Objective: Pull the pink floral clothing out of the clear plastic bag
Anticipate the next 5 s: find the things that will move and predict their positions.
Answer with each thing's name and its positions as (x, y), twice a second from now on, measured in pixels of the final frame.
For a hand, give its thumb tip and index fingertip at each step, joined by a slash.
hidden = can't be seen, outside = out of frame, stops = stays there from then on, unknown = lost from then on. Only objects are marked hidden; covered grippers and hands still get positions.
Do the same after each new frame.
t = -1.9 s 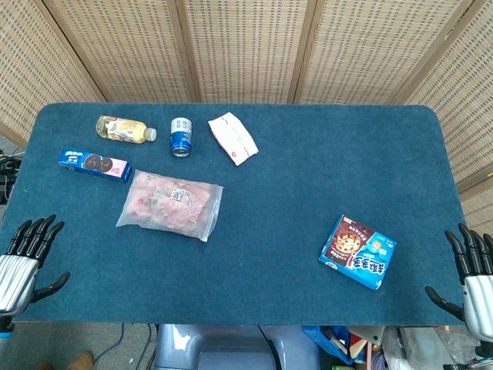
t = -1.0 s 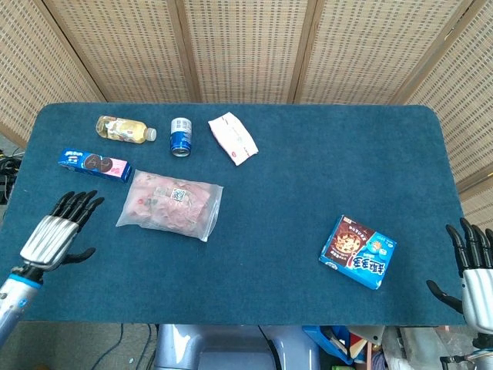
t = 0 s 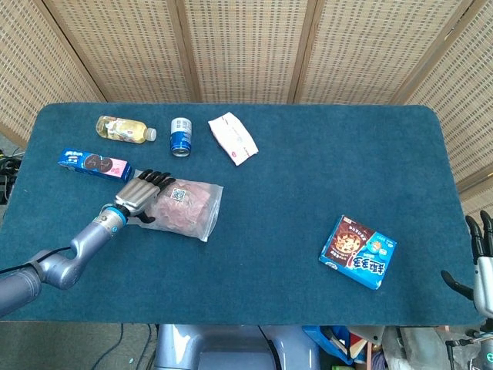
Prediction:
clear plastic bag: (171, 205) (173, 211) (183, 203) (217, 197) (248, 194) (262, 193) (272, 198) (276, 196) (279, 198) stops
pink floral clothing: (169, 204) (173, 212) (183, 204) (219, 197) (249, 195) (263, 194) (273, 199) (277, 197) (281, 198) stops
left robot hand: (154, 219)/(175, 180) (158, 223)/(169, 199) (164, 216)/(173, 191) (191, 211)/(203, 183) (217, 208)/(232, 181) (229, 207)/(245, 179) (239, 211)/(255, 182) (243, 210)/(259, 181) (247, 212)/(263, 183) (250, 212)/(267, 183) (252, 213)/(269, 185)
right robot hand: (443, 272)/(467, 217) (445, 271)/(470, 217) (430, 272)/(448, 216) (398, 244)/(401, 187) (356, 227)/(352, 188) (333, 219)/(328, 179) (318, 217)/(314, 177) (307, 220)/(303, 180) (305, 220)/(298, 175) (307, 222)/(297, 173) (304, 215)/(295, 176)

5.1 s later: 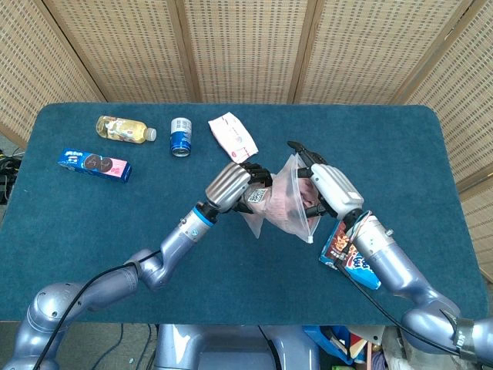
clear plastic bag: (283, 200) (281, 199) (284, 208) (297, 234) (280, 224) (272, 235) (265, 240) (263, 243) (263, 244) (262, 244) (261, 240)
pink floral clothing: (284, 200) (283, 198) (286, 206) (298, 229) (283, 222) (274, 233) (268, 237) (265, 241) (266, 242) (264, 241) (264, 238)
left robot hand: (253, 213)/(270, 185) (253, 211)/(276, 167) (243, 202)/(263, 151) (224, 183)/(234, 138) (213, 197)/(229, 158) (216, 214)/(233, 180) (226, 223)/(241, 201) (230, 230)/(245, 214) (232, 233)/(246, 218) (232, 230)/(242, 218) (230, 225)/(237, 216)
right robot hand: (303, 214)/(295, 177) (302, 216)/(296, 179) (304, 219)/(297, 188) (310, 225)/(300, 206) (301, 233)/(292, 215) (287, 238)/(277, 222) (279, 239)/(269, 223) (274, 240)/(264, 225) (272, 240)/(262, 225) (270, 240)/(260, 225) (275, 238)/(264, 223)

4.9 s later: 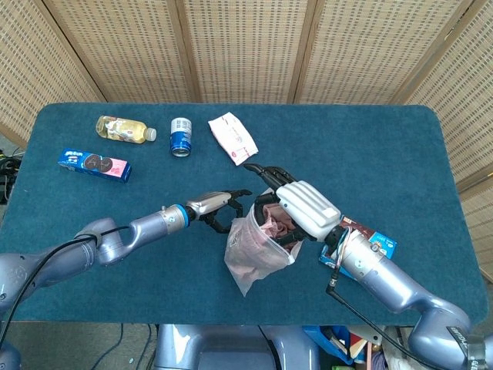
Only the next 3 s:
clear plastic bag: (260, 244) (264, 228) (230, 209) (164, 213) (136, 209) (111, 205) (99, 203)
pink floral clothing: (263, 241) (267, 226) (255, 205) (269, 201) (276, 200) (282, 199) (285, 198)
left robot hand: (231, 227)/(239, 218) (226, 214)/(230, 205) (173, 195)/(175, 188) (112, 193)/(112, 187) (80, 192)/(81, 185) (52, 192)/(55, 180) (39, 193)/(45, 176)
right robot hand: (272, 240)/(261, 225) (287, 230)/(277, 213) (313, 214)/(312, 197) (348, 203)/(350, 188) (365, 200)/(368, 186) (379, 197)/(380, 181) (386, 195)/(383, 175)

